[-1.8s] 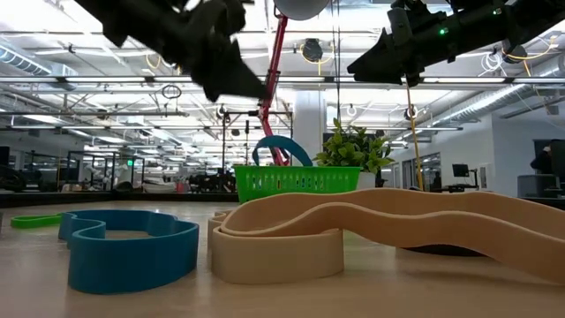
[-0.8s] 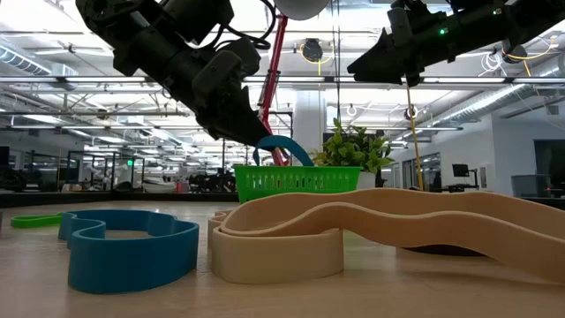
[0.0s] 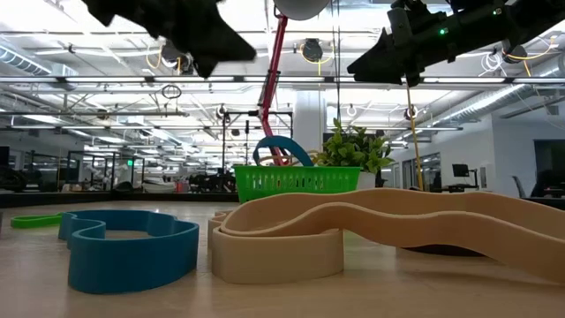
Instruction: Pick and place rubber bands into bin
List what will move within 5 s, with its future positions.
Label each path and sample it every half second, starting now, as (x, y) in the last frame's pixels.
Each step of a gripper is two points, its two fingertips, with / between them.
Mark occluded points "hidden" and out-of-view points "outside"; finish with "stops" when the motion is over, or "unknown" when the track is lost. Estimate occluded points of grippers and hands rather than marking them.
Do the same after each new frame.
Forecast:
green rubber band: (44, 221) (44, 221) (44, 221) (44, 221) (44, 221) (44, 221) (42, 220) (90, 187) (196, 46) (245, 66) (264, 134)
robot's left gripper: (254, 58)/(254, 55) (230, 35)/(229, 32) (231, 43)/(227, 27) (171, 97)/(159, 85) (114, 165)/(96, 163) (88, 214)/(62, 216) (75, 225)/(71, 226) (93, 187)/(92, 187) (208, 40)/(208, 40) (248, 45)/(248, 44) (269, 143)/(269, 142)

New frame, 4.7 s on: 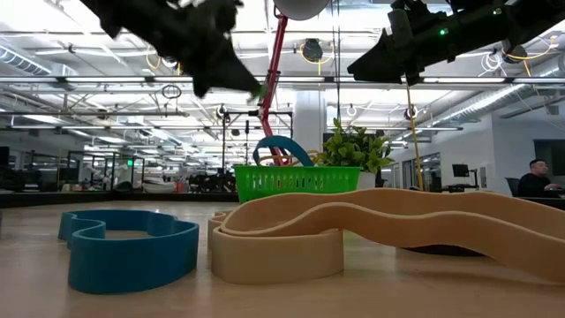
green rubber band: (258, 92) (267, 162) (268, 166) hidden hidden hidden hidden hidden hidden hidden hidden
black rubber band: (1, 222) (1, 222) (1, 222) (1, 222) (1, 222) (1, 222) (1, 222) hidden hidden hidden (51, 157)
robot's left gripper: (261, 90)/(261, 90) (267, 160)/(268, 159) (270, 159)/(272, 157) (272, 140)/(274, 135) (256, 54)/(254, 45) (170, 67)/(159, 59) (79, 119)/(60, 114) (26, 190)/outside (10, 235)/outside outside (119, 96)/(118, 95)

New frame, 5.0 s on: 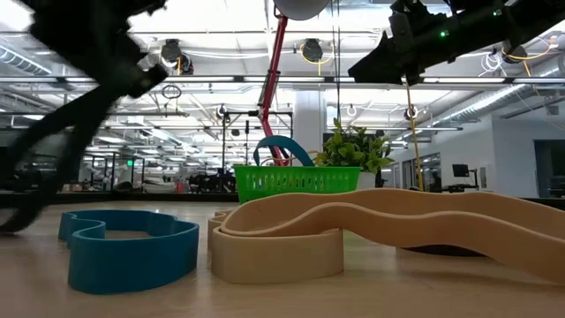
black rubber band: (51, 157) (215, 41) (259, 72) (281, 138) (288, 155) (287, 174) (287, 178) stops
robot's left gripper: (119, 96)/(118, 95) (240, 2)/(240, 2) (274, 36)/(274, 36) (292, 116)/(292, 116) (290, 164)/(290, 164) (291, 161)/(292, 159) (293, 68)/(294, 65) outside outside outside (186, 72)/(173, 59)

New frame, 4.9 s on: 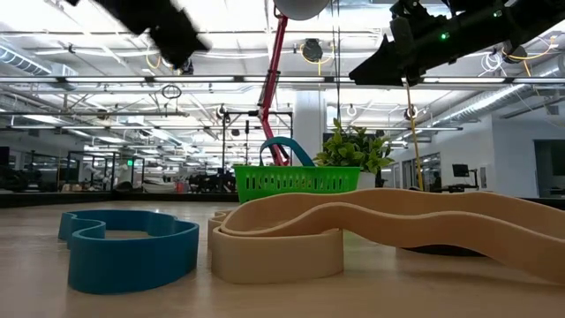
wide blue rubber band: (130, 248) (130, 248) (130, 248) (145, 210) (170, 145) (201, 97) (255, 112) (302, 130) (309, 149) (307, 161) (296, 167)
robot's left gripper: (209, 47)/(198, 31) (151, 144)/(131, 140) (152, 194)/(130, 194) (133, 223)/(117, 224) (144, 171)/(144, 171) (234, 26)/(234, 26) (275, 24)/(275, 24) (304, 105)/(304, 104) (307, 145)/(307, 145) (284, 171)/(285, 171) (284, 152)/(286, 152)
robot's right gripper: (351, 76)/(357, 82) (351, 76)/(357, 82) (351, 76)/(357, 82) (351, 77)/(357, 83) (351, 77)/(357, 83) (351, 76)/(357, 82) (351, 76)/(357, 82) (351, 76)/(357, 82) (357, 90)/(362, 96) (357, 73)/(362, 81) (357, 73)/(362, 81)

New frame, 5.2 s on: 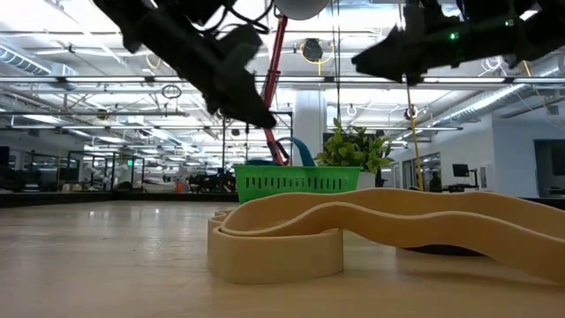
black rubber band: (448, 240) (448, 240) (448, 240) (448, 240) (448, 240) (448, 240) (448, 240) (436, 212) (382, 88) (351, 30) (320, 106)
robot's left gripper: (274, 125)/(276, 124) (262, 84)/(264, 81) (259, 71)/(261, 67) (248, 87)/(250, 85) (248, 87)/(250, 85) (248, 87)/(250, 85) (248, 87)/(250, 85) (248, 87)/(250, 85) (248, 87)/(250, 85) (245, 67)/(247, 63) (233, 18)/(235, 11)
robot's right gripper: (354, 61)/(358, 70) (357, 28)/(355, 39) (368, 6)/(358, 23) (406, 114)/(383, 126) (438, 207)/(406, 206) (420, 205)/(394, 206) (448, 234)/(424, 231) (418, 216)/(417, 216) (347, 28)/(347, 28) outside (302, 58)/(302, 58)

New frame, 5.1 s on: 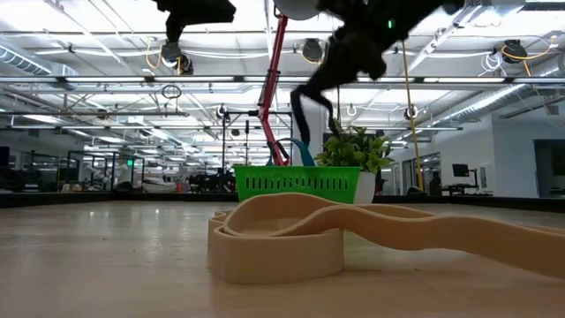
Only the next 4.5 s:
black rubber band: (313, 122) (303, 132) (294, 142) (283, 148) (275, 156) (269, 166) stops
robot's left gripper: (234, 19)/(236, 12) (232, 26)/(233, 19) (230, 30)/(232, 23) (229, 31)/(231, 24) (228, 34)/(230, 28) (228, 35)/(229, 29) (226, 38)/(227, 33) (216, 54)/(217, 50) (213, 58)/(214, 54) (213, 58)/(214, 54)
robot's right gripper: (303, 86)/(303, 86) (288, 122)/(288, 122) (279, 127)/(279, 127) (279, 126)/(279, 126) (279, 101)/(282, 103) (296, 11)/(296, 24) (336, 51)/(328, 62) (335, 106)/(315, 117) (376, 194)/(350, 195) (377, 212)/(375, 212)

